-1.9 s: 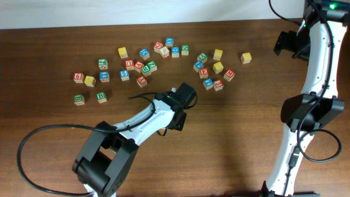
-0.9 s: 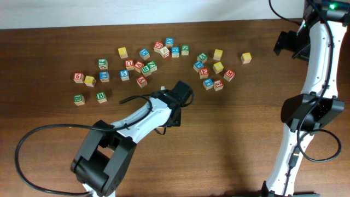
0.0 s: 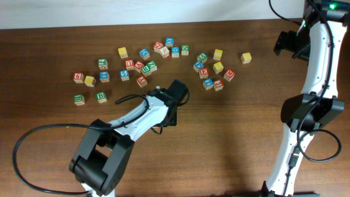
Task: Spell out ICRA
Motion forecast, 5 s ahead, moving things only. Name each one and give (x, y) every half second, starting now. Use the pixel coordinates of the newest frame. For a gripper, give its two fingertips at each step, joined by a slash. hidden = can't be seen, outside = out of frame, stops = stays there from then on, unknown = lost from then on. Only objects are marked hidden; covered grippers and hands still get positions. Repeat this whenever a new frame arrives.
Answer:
robot's left gripper: (160, 121)/(160, 121) (161, 118)/(161, 118) (160, 121)/(160, 121) (159, 122)/(159, 122) (155, 121)/(155, 121) (154, 123)/(154, 123) (154, 123)/(154, 123) (160, 112)/(160, 112) (143, 104)/(143, 104) (119, 120)/(119, 120) (101, 107)/(101, 107)

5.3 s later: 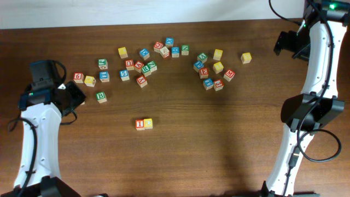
robot's left gripper: (72, 104)/(80, 97) (65, 110)/(87, 92) stops
robot's right gripper: (278, 53)/(305, 62) (278, 53)/(305, 62) (278, 53)/(305, 62) (279, 52)/(305, 61) (281, 56)/(282, 56) (212, 45)/(227, 45) (149, 108)/(175, 103) (136, 129)/(160, 124) (130, 119)/(154, 115) (132, 126)/(155, 121) (135, 127)/(151, 123)

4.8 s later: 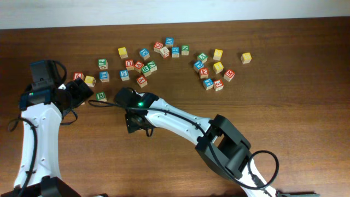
robot's right gripper: (134, 126)/(152, 122) (136, 127)/(149, 124) (136, 126)/(150, 124) (132, 122)/(156, 119) (161, 97)/(167, 98) (151, 110)/(151, 110) (151, 105)/(151, 105) (151, 110)/(151, 110) (146, 108)/(147, 108) (149, 115)/(149, 115) (149, 113)/(149, 113)

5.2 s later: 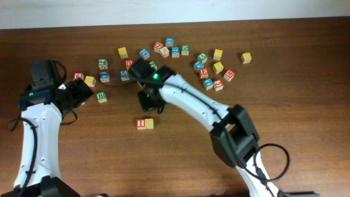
robot's right gripper: (152, 103)/(153, 103) (177, 76)/(202, 75) (183, 73)/(208, 72) (183, 73)/(208, 72) (186, 71)/(200, 71) (171, 23)/(171, 23) (162, 53)/(162, 53) (157, 58)/(157, 58) (150, 62)/(150, 62) (141, 62)/(142, 61) (142, 67)/(151, 62)

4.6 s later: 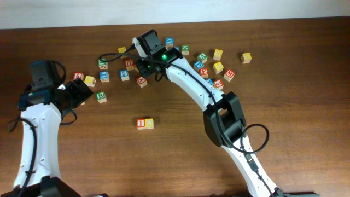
red letter block: (142, 82) (142, 82) (142, 82) hidden hidden (142, 82) (142, 82) (140, 82) (137, 83) (133, 85) (131, 85)
robot's right gripper: (142, 65)/(144, 64) (144, 70)/(153, 65) (147, 78)/(160, 72) (160, 83)/(160, 83) (141, 82)/(141, 82) (156, 86)/(157, 85) (161, 76)/(162, 76) (152, 84)/(154, 84) (138, 87)/(140, 86) (153, 84)/(155, 83) (157, 72)/(160, 71)

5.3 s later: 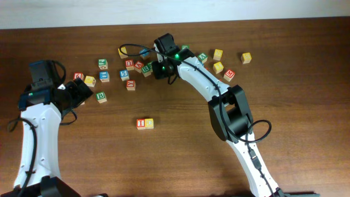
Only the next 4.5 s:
green letter R block: (146, 71) (146, 71) (144, 73) (139, 76) (138, 76) hidden hidden hidden hidden hidden
robot's right gripper: (157, 71)/(160, 71) (153, 64)/(156, 63) (149, 62)/(160, 58) (139, 71)/(150, 64) (132, 68)/(143, 60) (129, 73)/(141, 66) (133, 78)/(145, 72) (137, 75)/(149, 70) (135, 76)/(146, 71) (137, 76)/(144, 72)

